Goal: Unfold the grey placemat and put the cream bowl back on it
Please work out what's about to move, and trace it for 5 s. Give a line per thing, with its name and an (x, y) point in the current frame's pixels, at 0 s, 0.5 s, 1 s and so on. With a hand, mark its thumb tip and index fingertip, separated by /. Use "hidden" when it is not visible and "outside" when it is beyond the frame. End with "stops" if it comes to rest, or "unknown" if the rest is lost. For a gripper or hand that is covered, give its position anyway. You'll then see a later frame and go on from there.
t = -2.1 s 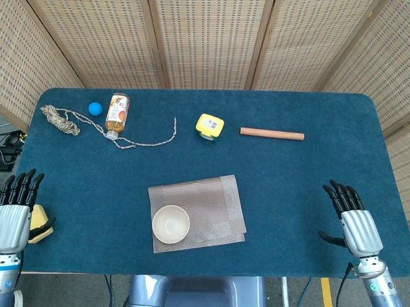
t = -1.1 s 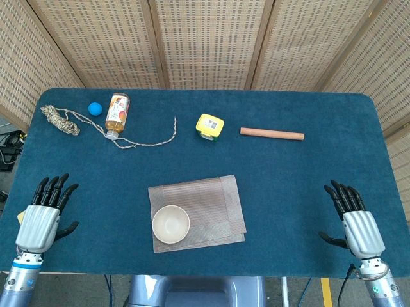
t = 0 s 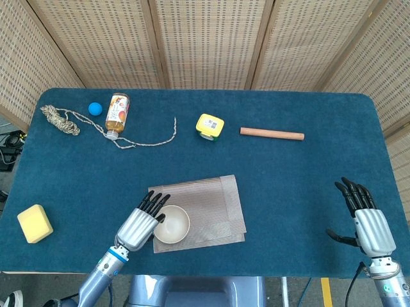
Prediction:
cream bowl: (170, 224) (171, 221) (146, 206) (100, 184) (86, 186) stops
left hand: (156, 234)/(164, 217) (161, 235)/(169, 220) (138, 224)/(144, 212) (93, 205)/(95, 196) (82, 207)/(83, 199) (87, 211)/(91, 186) (117, 224)/(126, 200) (143, 248)/(156, 224) (154, 253)/(167, 232) stops

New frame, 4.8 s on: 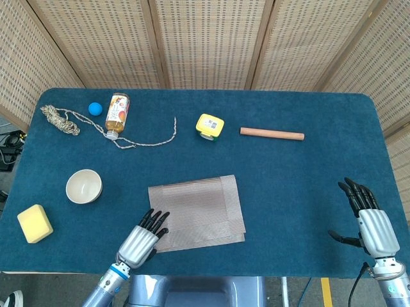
grey placemat: (196, 214) (196, 214) (196, 214) (197, 212) (199, 210) (198, 210) (195, 216) (189, 221) (182, 210) (176, 186) (175, 182)
left hand: (156, 250)/(168, 231) (155, 251)/(167, 232) (157, 248)/(168, 230) (163, 244)/(171, 229) (164, 239)/(174, 221) (167, 237)/(179, 216) (157, 234)/(165, 219) (145, 222)/(149, 213) (142, 190)/(142, 177) (140, 164)/(130, 130) (125, 166)/(115, 124)
right hand: (329, 231)/(339, 183) (328, 231)/(338, 183) (328, 232)/(337, 184) (327, 232)/(336, 184) (326, 232)/(336, 184) (325, 232)/(334, 185) (325, 233)/(334, 185) (326, 232)/(334, 185) (327, 230)/(336, 182) (325, 230)/(333, 183) (323, 230)/(330, 184)

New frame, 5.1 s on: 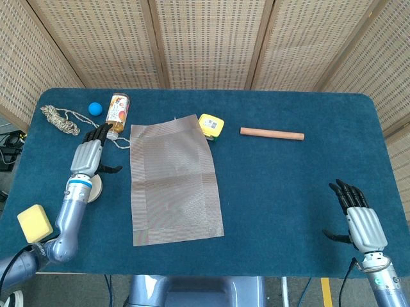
left hand: (122, 168)/(111, 125) (88, 209)/(85, 164) (69, 224)/(60, 180) (65, 224)/(55, 179) stops
right hand: (322, 230)/(330, 184) (317, 233)/(322, 187) (294, 238)/(291, 193) (238, 242)/(230, 200) (224, 242)/(217, 200) (221, 243)/(215, 202) (217, 242)/(214, 200) (214, 236)/(213, 195) (214, 227)/(215, 196) (215, 223)/(217, 214) (216, 222)/(217, 215)

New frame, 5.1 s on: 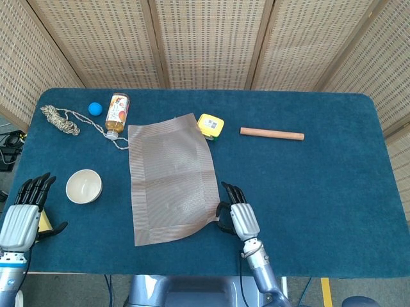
grey placemat: (173, 180) (177, 184) (195, 202) (235, 203) (256, 203) (259, 203) stops
left hand: (67, 223)/(56, 177) (67, 223)/(55, 177) (68, 224)/(56, 178) (68, 224)/(56, 178) (74, 222)/(64, 177) (82, 221)/(77, 175) (126, 200)/(138, 165) (160, 200)/(176, 174) (173, 199)/(187, 179) (187, 199)/(198, 182) (192, 200)/(204, 184)
right hand: (216, 222)/(217, 216) (225, 230)/(225, 221) (255, 232)/(256, 224) (302, 207)/(304, 198) (326, 200)/(335, 179) (332, 207)/(353, 166) (338, 211)/(365, 168) (344, 209)/(373, 166) (346, 208)/(377, 165) (348, 207)/(380, 164) (348, 207)/(381, 164)

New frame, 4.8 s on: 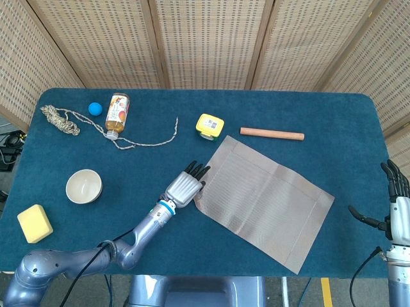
grey placemat: (261, 203) (261, 203) (256, 206) (247, 212) (238, 222) (235, 228) stops
left hand: (193, 200)/(204, 184) (192, 200)/(203, 184) (186, 211)/(197, 197) (179, 228)/(189, 215) (173, 251)/(185, 240) (172, 264)/(185, 254) (169, 263)/(188, 249) (132, 241)/(152, 215) (82, 222)/(93, 192) (67, 214)/(70, 191) (73, 210)/(74, 192)
right hand: (349, 206)/(382, 164) (347, 208)/(379, 164) (345, 209)/(376, 166) (344, 211)/(374, 167) (342, 211)/(372, 167) (342, 212)/(372, 168) (341, 213)/(369, 168) (336, 216)/(362, 172) (327, 222)/(351, 177) (323, 226)/(345, 180) (323, 227)/(344, 181)

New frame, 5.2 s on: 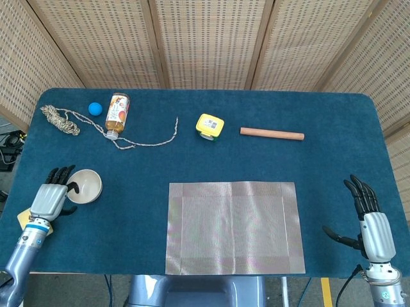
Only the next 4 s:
cream bowl: (84, 186) (86, 184) (94, 184) (122, 188) (165, 195) (216, 217) (228, 221) stops
left hand: (76, 208)/(78, 192) (85, 202)/(85, 193) (91, 202)/(92, 196) (110, 206)/(114, 198) (149, 210)/(154, 203) (199, 228)/(206, 220) (212, 232)/(220, 221) (187, 225)/(205, 196) (126, 216)/(135, 177)
right hand: (323, 227)/(345, 181) (323, 227)/(345, 181) (324, 228)/(346, 181) (327, 227)/(350, 180) (333, 225)/(360, 178) (340, 221)/(370, 174) (343, 219)/(373, 172) (338, 221)/(367, 174) (331, 223)/(355, 178)

